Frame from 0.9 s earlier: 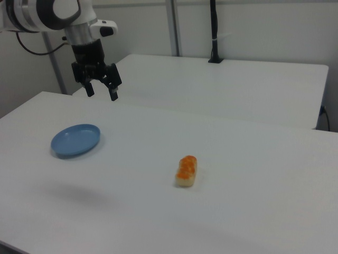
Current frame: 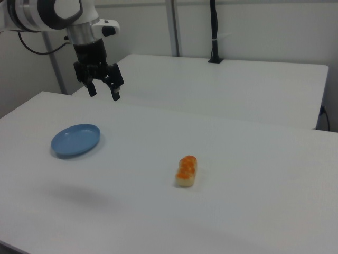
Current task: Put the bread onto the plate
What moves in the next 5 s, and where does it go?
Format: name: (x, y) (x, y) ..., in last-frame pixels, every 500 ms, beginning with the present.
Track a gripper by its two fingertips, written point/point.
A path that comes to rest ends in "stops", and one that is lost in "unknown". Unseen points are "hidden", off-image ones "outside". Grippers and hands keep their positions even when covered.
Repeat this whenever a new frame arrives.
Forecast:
orange-topped bread loaf: (186, 171) (186, 171) (186, 171) (186, 171) (173, 161) (158, 150) (137, 142) (106, 137) (78, 133) (76, 135) (75, 136)
gripper: (116, 99)/(95, 96) (134, 105)/(110, 102) (178, 133)/(154, 130) (197, 166)/(174, 162) (197, 174)/(176, 171) (184, 166)/(174, 164) (132, 136)/(124, 135) (94, 130)/(87, 128) (82, 137)/(75, 134) (82, 137)/(67, 131) (89, 118)/(74, 113)

